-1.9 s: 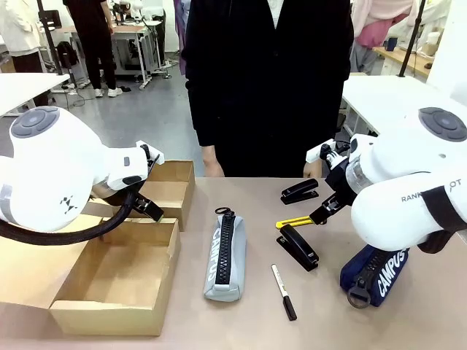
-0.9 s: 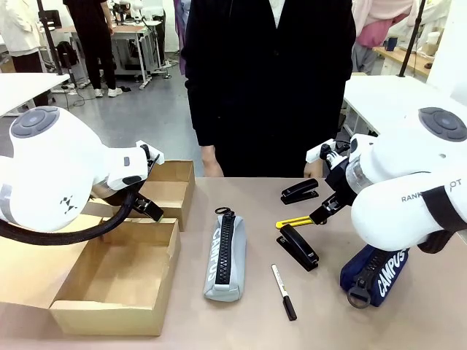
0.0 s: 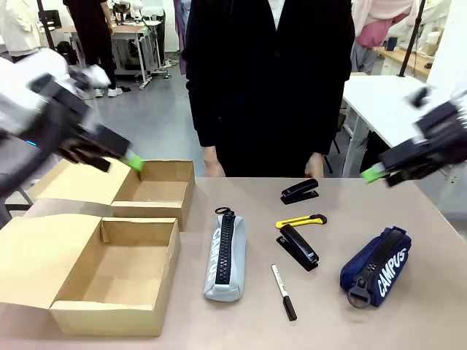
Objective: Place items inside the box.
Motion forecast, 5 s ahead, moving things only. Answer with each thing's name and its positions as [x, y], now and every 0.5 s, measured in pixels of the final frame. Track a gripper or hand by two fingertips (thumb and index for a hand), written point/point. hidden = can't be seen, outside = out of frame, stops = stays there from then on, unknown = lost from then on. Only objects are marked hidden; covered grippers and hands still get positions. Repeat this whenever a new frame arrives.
navy blue pencil case: [376, 267] [376, 267] [376, 267] [376, 267] [376, 267] [370, 256] [356, 229] [275, 167] [186, 155] [147, 179] [150, 190]
hand on the left: [223, 177]/[218, 184] [223, 177]/[217, 184] [222, 177]/[217, 184] [220, 177]/[216, 184] [217, 176]/[213, 183] [217, 174]/[213, 180] [225, 172]/[220, 177] [242, 144]/[244, 153] [179, 131]/[167, 138] [147, 163]/[131, 166] [155, 182]/[136, 184]
hand on the right: [306, 176]/[312, 182] [305, 176]/[311, 182] [304, 176]/[310, 182] [298, 163]/[303, 168] [316, 180]/[324, 188] [349, 212]/[362, 226] [355, 198]/[363, 217] [265, 143]/[276, 155] [272, 146]/[275, 150] [298, 176]/[304, 180] [304, 176]/[310, 182]
robot's left gripper: [144, 168]/[116, 168] outside outside outside stops
robot's right gripper: [383, 186]/[361, 180] outside outside outside outside outside outside outside [458, 188]/[455, 190] [416, 199]/[405, 209] [377, 181]/[377, 204]

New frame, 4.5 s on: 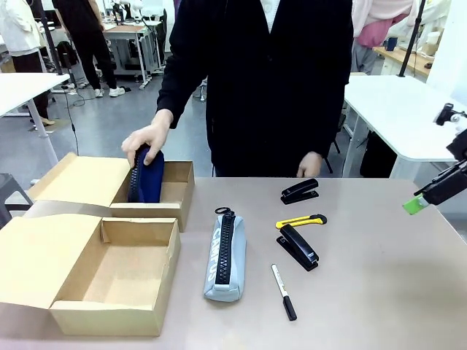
navy blue pencil case: [147, 179] [150, 190] stops
black stapler: [300, 192] [300, 192] [300, 192] [300, 192] [300, 192] [300, 192] [300, 192] [300, 192] [310, 192] [351, 191] [400, 220]
white marker with black cap: [284, 292] [284, 292] [284, 292] [284, 292] [284, 292] [284, 292] [284, 292] [284, 292] [283, 291] [281, 282] [261, 216]
hand on the left: [147, 163]/[131, 166] [155, 182]/[136, 184] [157, 183]/[134, 192] [213, 163]/[207, 169] [196, 164]/[191, 171] outside [190, 167]/[185, 175] [217, 167]/[216, 175] [252, 178]/[254, 188] [273, 234]/[271, 246] [265, 198]/[264, 210]
robot's right gripper: [416, 199]/[405, 209] [377, 181]/[377, 204] [328, 157]/[330, 180] [306, 162]/[313, 182] [309, 169]/[316, 187] [308, 171]/[315, 189] [302, 182]/[308, 196] [305, 193]/[307, 197] [306, 192]/[308, 197] [332, 186]/[334, 192] [419, 227]/[419, 231]

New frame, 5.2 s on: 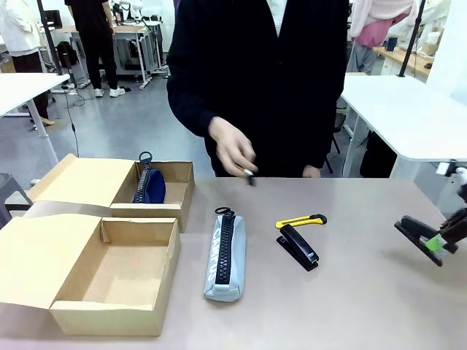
black stapler: [422, 240] [404, 227] [330, 179] [228, 214] [200, 226] [181, 225] [142, 236] [131, 255] [131, 260] [137, 263] [138, 266]
white marker with black cap: [248, 174] [173, 169] [176, 195] [180, 196] [180, 196] [180, 196] hidden hidden hidden hidden hidden
yellow utility knife: [301, 221] [301, 221] [301, 221] [301, 221] [301, 221] [301, 221] [301, 221] [301, 221] [301, 221] [295, 220] [280, 217]
hand on the left: [254, 158]/[255, 171] [179, 156]/[177, 165] [185, 176]/[173, 187] [213, 161]/[206, 172] [207, 177]/[200, 184] outside outside outside outside outside outside
hand on the right: [304, 179]/[310, 185] [301, 182]/[308, 189] [304, 181]/[309, 188] outside outside outside outside [290, 182]/[296, 188] outside outside outside
robot's right gripper: [428, 245]/[427, 247] [414, 239]/[412, 240] [329, 191]/[329, 184] [206, 238]/[197, 235] [213, 232]/[205, 229] [190, 233]/[179, 226] [144, 250]/[128, 246] [137, 257]/[123, 254] [138, 265]/[124, 263] [155, 267]/[122, 263] [158, 264]/[124, 260]

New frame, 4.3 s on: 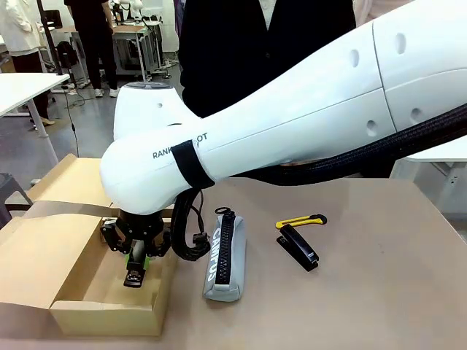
black stapler: [136, 262] [138, 265] [139, 267] [141, 269] [142, 271] [143, 274] [145, 276] [146, 278] [147, 280] stops
yellow utility knife: [301, 221] [286, 218] [271, 215] [256, 212] [241, 209] [226, 206] [211, 203] [196, 200] [181, 197] [172, 195] [172, 195]
robot's right gripper: [144, 268]/[130, 266] [154, 265]/[127, 262] [163, 263]/[119, 257] [159, 259]/[112, 256] [240, 248]/[202, 235] [263, 252]/[229, 236] [263, 252]/[229, 236] [270, 255]/[238, 238] [328, 236]/[310, 208] [447, 226]/outside [454, 229]/outside

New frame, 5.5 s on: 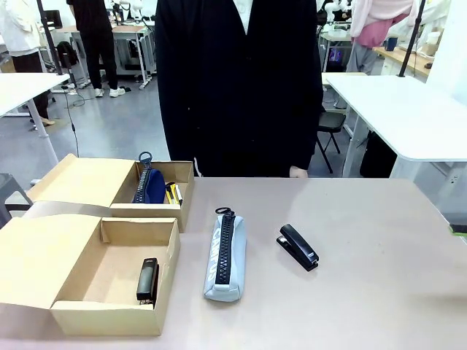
black stapler: [298, 248] [298, 248] [298, 248] [298, 248] [285, 238] [222, 191] [178, 173] [168, 191] stops
hand on the left: [201, 176]/[196, 181] [218, 168]/[215, 176] [240, 165]/[240, 175] [283, 188]/[286, 200] [294, 235]/[300, 252] [230, 188]/[223, 202] [185, 171]/[174, 181] [174, 186]/[168, 194] [177, 180]/[165, 189] [208, 165]/[204, 174] [203, 172]/[199, 178]
hand on the right: [291, 179]/[298, 186] [298, 179]/[304, 187] [304, 180]/[310, 187] [308, 177]/[314, 184] [309, 176]/[315, 178] [308, 179]/[314, 184] [307, 182]/[314, 188] outside outside outside outside
robot's right gripper: [452, 228]/outside [453, 228]/outside [451, 229]/outside [413, 210]/[418, 169] outside outside [413, 196]/[409, 152] [283, 241]/[249, 213] [271, 247]/[235, 224] [257, 260]/[215, 246] [243, 264]/[204, 254]

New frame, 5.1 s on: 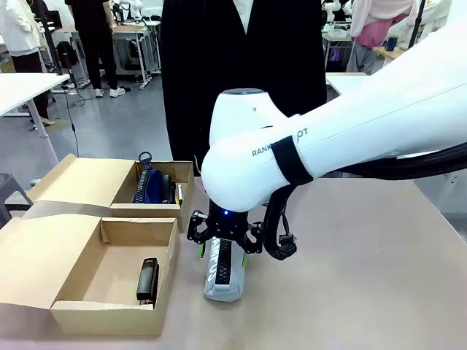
light blue pencil case: [225, 256] [225, 256] [225, 256] [227, 257] [230, 258] [233, 267] [277, 295] [261, 251] [254, 252] [247, 253] [243, 254]
cardboard box with hinged lid: [120, 191] [120, 191] [120, 191] [120, 191] [120, 191] [120, 191] [120, 190] [153, 187] [153, 189] [153, 192] [153, 194]
hand on the left: [200, 174]/[195, 179] outside outside outside [174, 159]/[167, 162] [145, 161]/[138, 165] [111, 139]/[109, 152] [160, 139]/[147, 144] [173, 148]/[161, 153] [186, 156]/[175, 162] [194, 162]/[184, 167]
hand on the right: outside outside outside outside outside [165, 175]/[152, 188] [166, 180]/[155, 195] [175, 171]/[176, 190] [180, 173]/[177, 191] [186, 175]/[178, 192] [189, 176]/[179, 193]
robot's right gripper: [242, 265]/[203, 256] [246, 266]/[208, 257] [240, 266]/[219, 260] [239, 266]/[223, 263] [233, 265]/[230, 264] [237, 270]/[233, 269] [284, 302]/[279, 301] [270, 262]/[266, 260] [250, 262]/[247, 260] stops

